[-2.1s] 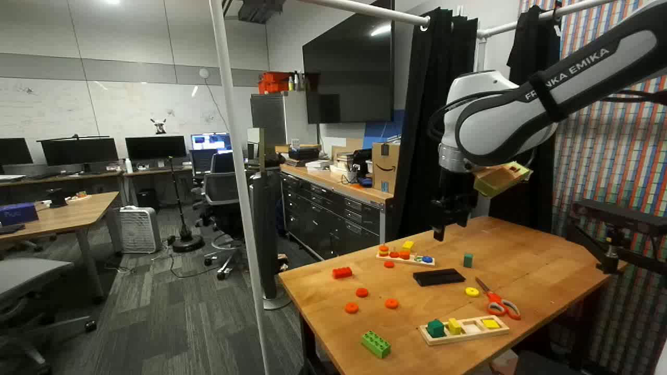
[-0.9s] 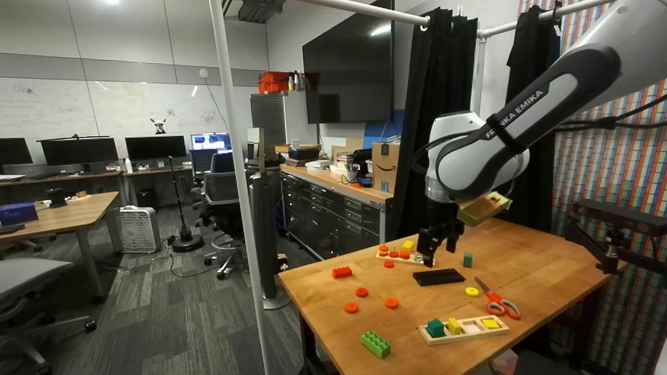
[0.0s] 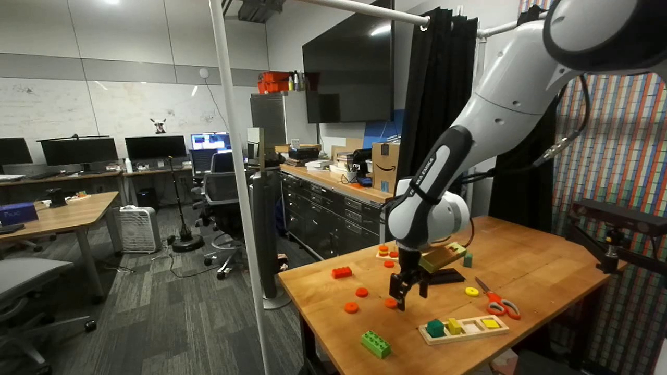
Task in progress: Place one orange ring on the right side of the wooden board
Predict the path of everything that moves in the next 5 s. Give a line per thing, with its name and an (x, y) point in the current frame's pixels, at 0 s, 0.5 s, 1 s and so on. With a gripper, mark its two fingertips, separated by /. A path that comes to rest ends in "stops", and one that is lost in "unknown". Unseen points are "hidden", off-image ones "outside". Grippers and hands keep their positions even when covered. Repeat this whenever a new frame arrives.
orange ring: (392, 303) (392, 303) (392, 303) (392, 303) (391, 299) (390, 282) (390, 266) (397, 249) (416, 238) (422, 242) (421, 244)
gripper: (423, 296)/(403, 309) (403, 304)/(383, 316) (397, 298)/(378, 310) (395, 299)/(380, 308) (391, 300)/(383, 305) (389, 295)/(381, 300) (381, 270)/(371, 272) (403, 246)/(392, 246) (422, 236)/(411, 233) (429, 242)/(420, 238) (427, 246)/(418, 241)

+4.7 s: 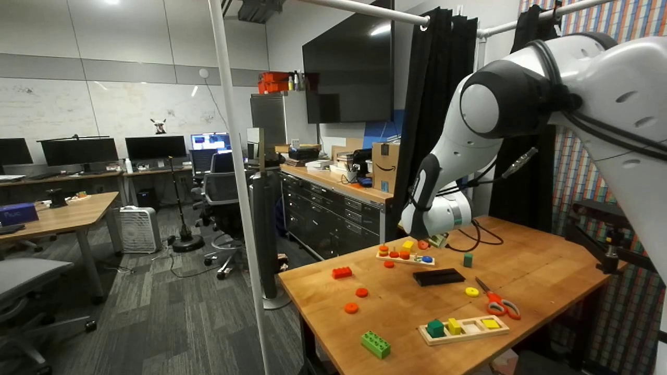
orange ring: (423, 244) (419, 244) (419, 246) (418, 250) (416, 251) stops
gripper: (429, 245)/(420, 240) (424, 247)/(416, 241) (426, 248)/(417, 243) (425, 252)/(417, 246) (423, 253)/(415, 248) (420, 254)/(413, 249) (420, 255)/(410, 248) (425, 257)/(406, 245) (420, 257)/(402, 245) (416, 255)/(398, 243) (415, 254)/(397, 241)

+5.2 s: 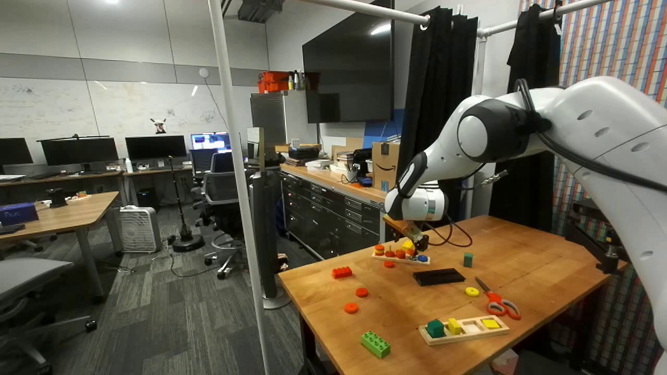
gripper: (416, 254)/(398, 242) (416, 257)/(398, 245) (416, 255)/(398, 243) (415, 254)/(397, 242) (407, 258)/(388, 247) (413, 265)/(392, 255) (411, 236)/(387, 229) (402, 225)/(373, 226) (418, 196)/(385, 202) (455, 184)/(420, 187) (479, 194)/(445, 199)

